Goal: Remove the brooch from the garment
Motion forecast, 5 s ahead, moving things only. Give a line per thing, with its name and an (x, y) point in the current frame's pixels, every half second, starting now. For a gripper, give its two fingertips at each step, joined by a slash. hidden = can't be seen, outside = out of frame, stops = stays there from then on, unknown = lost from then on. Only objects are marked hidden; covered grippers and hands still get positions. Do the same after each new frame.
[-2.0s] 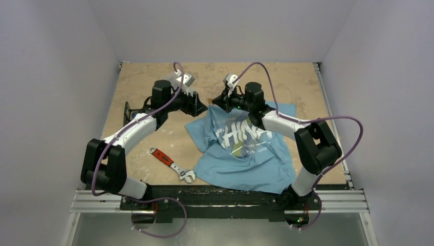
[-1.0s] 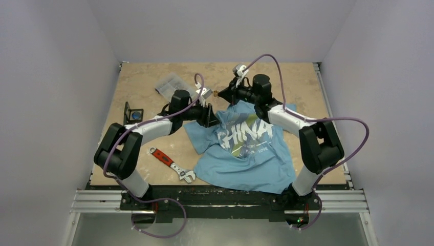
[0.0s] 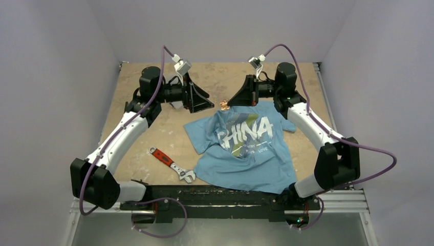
small gold brooch: (224, 105) (223, 105) (223, 105) (223, 105) (224, 105) (224, 105) (224, 107) (224, 109) (226, 112) (229, 115) (229, 125)
robot's left gripper: (209, 96)/(214, 104) (218, 104)/(223, 113) (220, 101)/(224, 109) (222, 102)/(225, 108) (224, 103)/(226, 107) (224, 103)/(226, 108) (223, 103)/(226, 108) (221, 99)/(225, 106) (217, 96)/(221, 104) (208, 88)/(210, 108) (223, 107)/(218, 132)
robot's right gripper: (228, 102)/(228, 102) (228, 103)/(228, 103) (227, 104)/(227, 104) (227, 105)/(227, 105) (227, 105)/(227, 105) (227, 105)/(227, 105) (227, 105)/(227, 105) (227, 108)/(227, 107) (228, 106)/(228, 106) (234, 115)/(234, 115) (233, 126)/(233, 126)

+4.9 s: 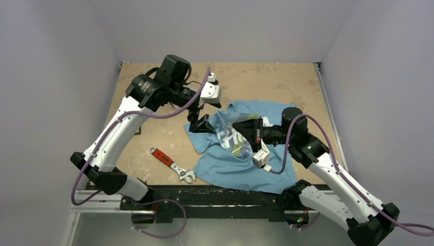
small gold brooch: (229, 124) (228, 126) (227, 126) (226, 126) (226, 127) (225, 127) (225, 127) (224, 127) (213, 124) hidden hidden
robot's left gripper: (221, 107)/(217, 132) (231, 115)/(224, 135) (234, 117)/(227, 135) (233, 121)/(227, 136) (233, 121)/(226, 136) (233, 123)/(227, 136) (232, 124)/(227, 135) (231, 126)/(227, 134) (213, 120)/(211, 128) (158, 112)/(159, 119) (141, 115)/(143, 121)
robot's right gripper: (233, 125)/(233, 125) (232, 127)/(232, 127) (231, 127)/(231, 127) (230, 127)/(230, 127) (229, 128)/(229, 128) (229, 128)/(229, 128) (229, 129)/(229, 129) (229, 129)/(228, 128) (231, 130)/(228, 115) (231, 122)/(233, 100) (230, 113)/(236, 91)

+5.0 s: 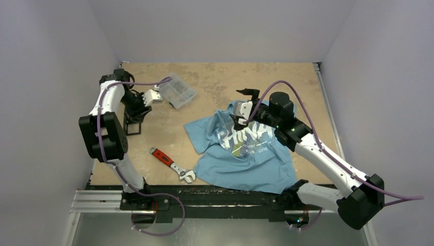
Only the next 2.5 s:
robot's left gripper: (141, 115)/(143, 121) (136, 122)/(138, 128) (135, 123)/(136, 129) (135, 124)/(136, 132) (134, 122)/(136, 133) (141, 96)/(147, 112)

